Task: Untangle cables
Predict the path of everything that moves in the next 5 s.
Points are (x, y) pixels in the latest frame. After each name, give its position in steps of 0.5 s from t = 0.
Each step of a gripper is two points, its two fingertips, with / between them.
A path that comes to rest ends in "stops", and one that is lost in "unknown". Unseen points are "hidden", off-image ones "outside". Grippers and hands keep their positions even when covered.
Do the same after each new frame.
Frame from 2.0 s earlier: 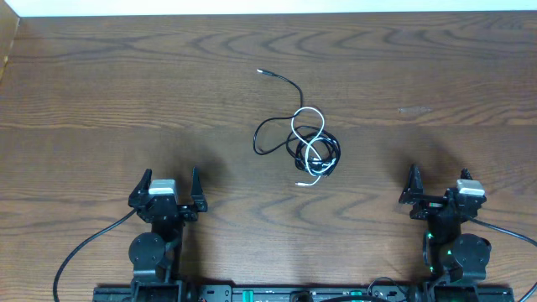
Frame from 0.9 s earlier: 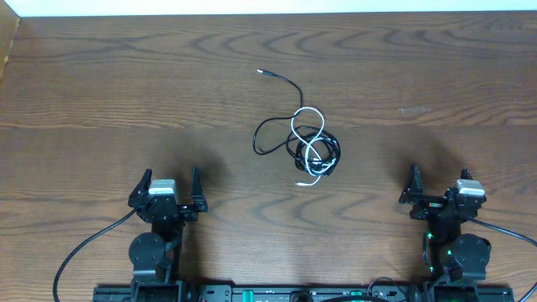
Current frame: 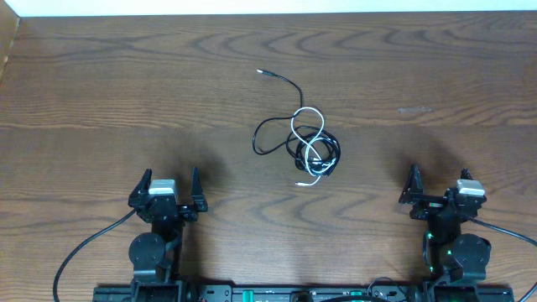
white cable: (312, 147) (312, 147) (312, 147) (312, 147) (311, 147) (311, 147) (311, 147) (311, 147) (311, 148) (310, 154) (307, 162)
black cable with large plug: (294, 130) (294, 130) (294, 130) (294, 130) (293, 128) (293, 128) (293, 128) (293, 128) (294, 130) (299, 136) (302, 141)
thin coiled black cable: (318, 154) (318, 154) (318, 154) (318, 154) (318, 154) (318, 154) (318, 154) (318, 154) (317, 155) (311, 164) (309, 173)
robot's left gripper: (150, 172)/(194, 171) (150, 172)/(194, 171) (149, 174)/(191, 171) (150, 171)/(191, 165) (160, 170)/(201, 164) (164, 153)/(204, 148) (217, 125)/(254, 127) (287, 142)/(315, 151) (312, 155)/(313, 156) (308, 134)/(310, 135) (304, 142)/(305, 143)
robot's right gripper: (414, 165)/(460, 171) (414, 165)/(460, 171) (413, 166)/(459, 172) (413, 153)/(460, 159) (409, 157)/(456, 161) (401, 150)/(446, 154) (401, 150)/(446, 153) (401, 150)/(446, 153) (398, 149)/(443, 152) (346, 145)/(379, 140) (309, 168)/(333, 169)

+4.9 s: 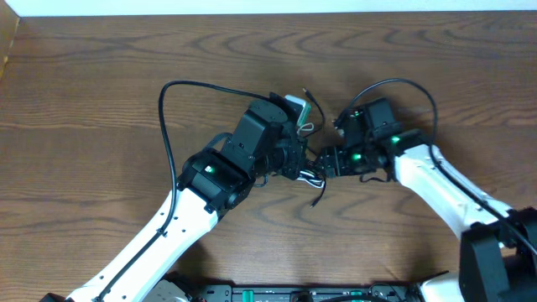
white cable: (307, 161) (305, 164) (278, 149) (250, 134) (257, 143) (264, 152) (270, 159) stops
black cable with large plug: (302, 141) (304, 143) (304, 138) (304, 133) (308, 132) (312, 131) stops
thin coiled black cable: (309, 173) (310, 174) (329, 162) (348, 149) (346, 153) (344, 157) stops
robot's left gripper: (304, 141)/(306, 142) (296, 148)/(297, 149) (254, 148)/(255, 149) (167, 124)/(169, 123) (189, 119)/(213, 112) (234, 136)/(264, 135) (278, 155)/(306, 159) (275, 153)/(303, 158) (282, 137)/(309, 142) (279, 140)/(305, 142) (283, 143)/(302, 143)
robot's right gripper: (313, 166)/(338, 165) (305, 172)/(317, 175) (334, 173)/(334, 173) (433, 128)/(433, 128) (443, 122)/(445, 123) (390, 123)/(421, 134) (339, 151)/(366, 151) (327, 153)/(340, 154) (335, 162)/(335, 162) stops

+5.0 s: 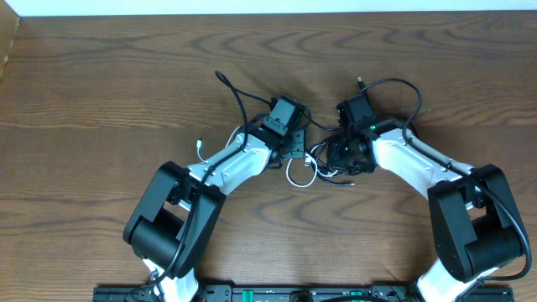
white cable: (274, 159) (292, 164) (310, 170) (327, 145) (344, 155) (346, 156) (347, 156) (347, 155) (346, 151) stops
black cable with large plug: (315, 130) (311, 128) (267, 130) (270, 133) (256, 147) (254, 147) (252, 147) (252, 147) (245, 148) (237, 149) (242, 148)
thin coiled black cable: (342, 160) (341, 163) (369, 169) (356, 120) (337, 138) (340, 140) (342, 141) (339, 141) (303, 136) (261, 127) (283, 124)
robot's left gripper: (283, 143)/(302, 143) (268, 129)/(270, 129) (206, 107)/(207, 107) (205, 117)/(207, 116) (189, 129)/(196, 127) (233, 124)/(263, 121) (297, 128)/(325, 138) (315, 131)/(341, 144) (308, 138)/(309, 138) (235, 121)/(236, 121) (279, 135)/(280, 135)
robot's right gripper: (335, 163)/(335, 163) (344, 169)/(344, 169) (374, 168)/(374, 168) (369, 103)/(369, 103) (407, 108)/(407, 108) (417, 117)/(417, 117) (417, 119)/(417, 119) (417, 120)/(417, 120) (433, 125)/(433, 125) outside (489, 129)/(512, 146)

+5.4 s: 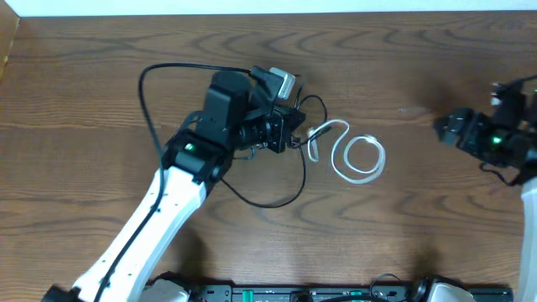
white cable: (351, 152) (343, 153) (337, 154) (338, 144) (385, 119) (466, 118) (490, 144) (503, 148) (520, 151) (526, 152) (525, 152)
thin coiled black cable: (300, 122) (299, 123) (293, 130) (278, 146) (271, 154) (271, 155) (271, 155) (271, 155) (271, 155) (271, 155) (278, 147)
robot's left gripper: (302, 115)/(303, 115) (304, 113)/(306, 114) (304, 115)/(306, 116) (274, 138)/(275, 138) (272, 149)/(273, 149) (271, 151)/(273, 151) (271, 152)/(272, 152) (271, 152)/(272, 152) (271, 152)/(272, 152) (271, 152)/(272, 152) (282, 143)/(283, 143)
robot's right gripper: (438, 122)/(472, 138) (348, 140)/(380, 134) (334, 132)/(334, 132) (343, 138)/(343, 138) (438, 76)/(438, 76) outside outside outside outside outside (510, 112)/(530, 140)

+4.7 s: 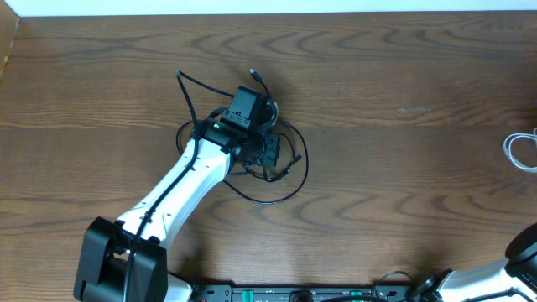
thin coiled black cable: (271, 155) (282, 141) (326, 190) (324, 194) (322, 197) (321, 201) (319, 204) (319, 164) (348, 137) (439, 120) (515, 139)
robot's left gripper: (271, 152)/(272, 152) (314, 124)/(315, 124) (320, 143)/(338, 152) (251, 165)/(277, 170) (218, 160)/(245, 156) stops
robot's right gripper: outside (470, 109)/(494, 131) (394, 112)/(425, 121) (358, 142)/(392, 145) (324, 175)/(351, 165) (313, 175)/(336, 162) (324, 179)/(328, 176) (346, 143)/(346, 143) (376, 123)/(376, 123) (483, 116)/(483, 116) outside

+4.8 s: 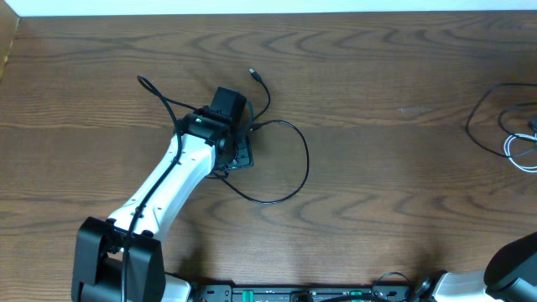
black cable with large plug: (245, 147) (245, 147) (245, 147) (245, 147) (245, 147) (245, 147) (245, 147) (269, 145) (308, 140) (314, 140) (314, 140)
thin coiled black cable: (510, 120) (522, 168) stops
robot's left gripper: (217, 163)/(244, 158) (217, 163)/(244, 158) (196, 160)/(226, 151) (173, 161)/(203, 148) (173, 161)/(203, 148) (173, 161)/(203, 148) (173, 161)/(203, 148) (173, 163)/(203, 150) (173, 163)/(203, 150) (164, 165)/(195, 151) (122, 184)/(148, 161)
robot's right gripper: outside (516, 101)/outside (413, 102)/(446, 111) (320, 136)/(349, 129) (292, 176)/(317, 173) (295, 178)/(310, 176) (296, 178)/(309, 177) (337, 166)/(337, 166) (403, 145)/(403, 145) (310, 140)/(339, 133) (244, 171)/(267, 149)

